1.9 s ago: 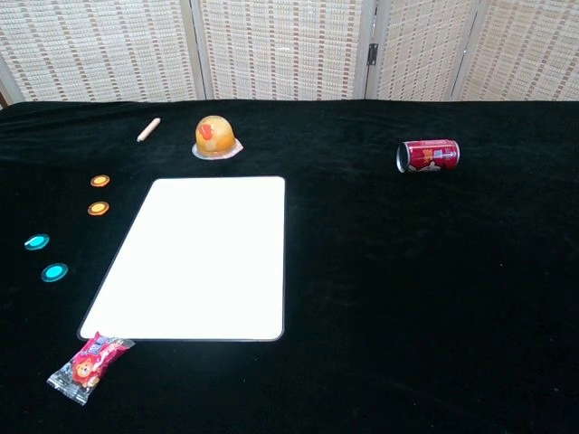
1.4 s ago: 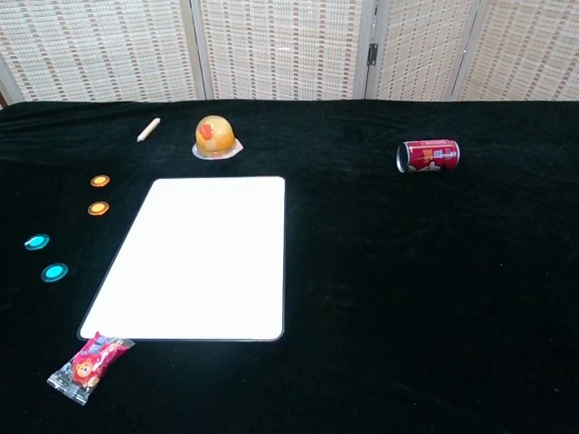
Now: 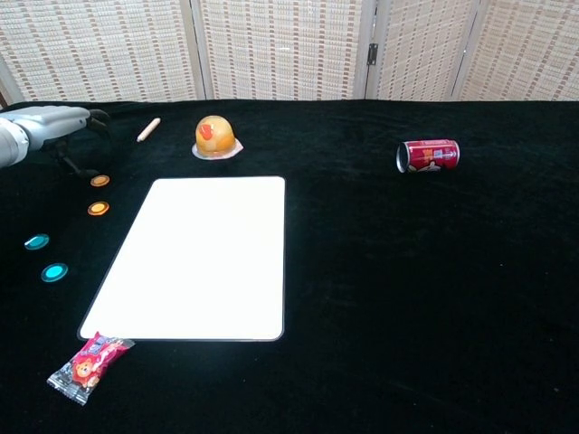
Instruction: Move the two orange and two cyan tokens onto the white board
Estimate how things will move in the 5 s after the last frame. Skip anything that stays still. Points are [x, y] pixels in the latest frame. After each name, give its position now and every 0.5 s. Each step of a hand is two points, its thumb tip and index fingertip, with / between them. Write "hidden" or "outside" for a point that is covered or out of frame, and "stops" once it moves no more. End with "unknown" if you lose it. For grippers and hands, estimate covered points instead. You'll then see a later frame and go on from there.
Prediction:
orange round token: [100, 181] [100, 181] [100, 181] [101, 182] [109, 179] [130, 177] [164, 198] [171, 212] stops
five-fingered robot hand: [96, 172]/[109, 142] [87, 187]/[97, 171] [92, 189]/[102, 175] [95, 188]/[105, 176] [102, 187]/[112, 174] [123, 185]/[134, 170] [154, 206]/[174, 182] [139, 216]/[169, 181] [103, 212]/[120, 192] [93, 218]/[109, 200] [93, 216]/[106, 202]

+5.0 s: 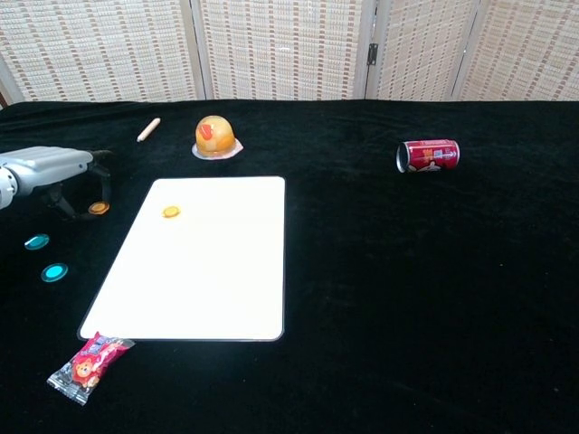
orange round token: [99, 208] [116, 199] [167, 196] [196, 202] [203, 209] stops
cyan round token: [37, 241] [37, 241] [37, 241] [37, 241] [37, 241] [37, 241] [37, 241] [37, 241] [38, 241] [38, 241] [66, 231]
five-fingered robot hand: [93, 216]/[106, 203] [111, 207]/[125, 194] [162, 205]/[176, 191] [190, 210]/[204, 197] [197, 214]/[218, 195] [162, 199]/[184, 180] [88, 215]/[109, 196] [45, 239]/[66, 219] [33, 250]/[52, 232] [34, 252]/[50, 235] [62, 242]/[77, 226]

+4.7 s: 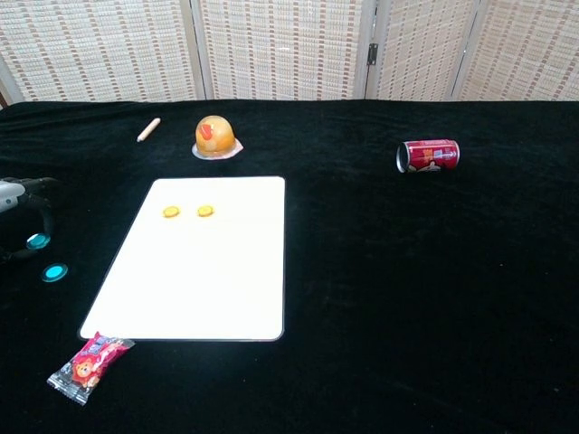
cyan round token: [38, 241] [84, 224] [127, 220] [153, 231] [159, 237] stops
cyan round token: [54, 272] [54, 272] [54, 272] [54, 272] [54, 272] [54, 272] [54, 272] [54, 272] [55, 271] [55, 269] [85, 250]
five-fingered robot hand: [34, 251]/[48, 236] [80, 236]/[96, 219] [122, 231]/[140, 215] [147, 241]/[165, 226] [146, 242]/[173, 220] [95, 243]/[125, 220] [53, 268]/[81, 242] [47, 283]/[74, 259] [48, 283]/[71, 263] [49, 281]/[68, 262] [78, 262]/[97, 243]

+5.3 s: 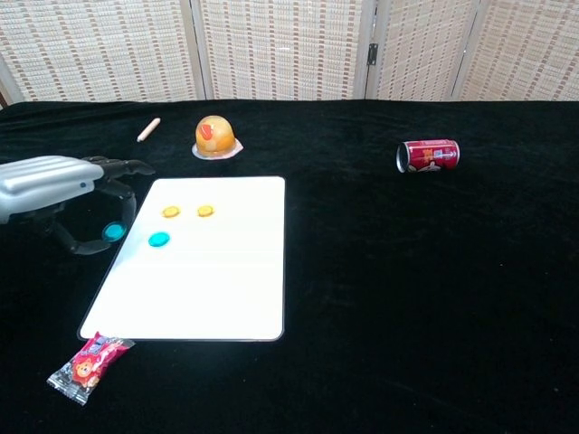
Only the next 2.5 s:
cyan round token: [114, 231] [172, 224] [196, 234] [200, 241] stops
five-fingered robot hand: [108, 243]/[127, 225] [165, 236]/[184, 220] [187, 242]/[206, 226] [165, 211]/[190, 185] [131, 165]/[164, 126] outside

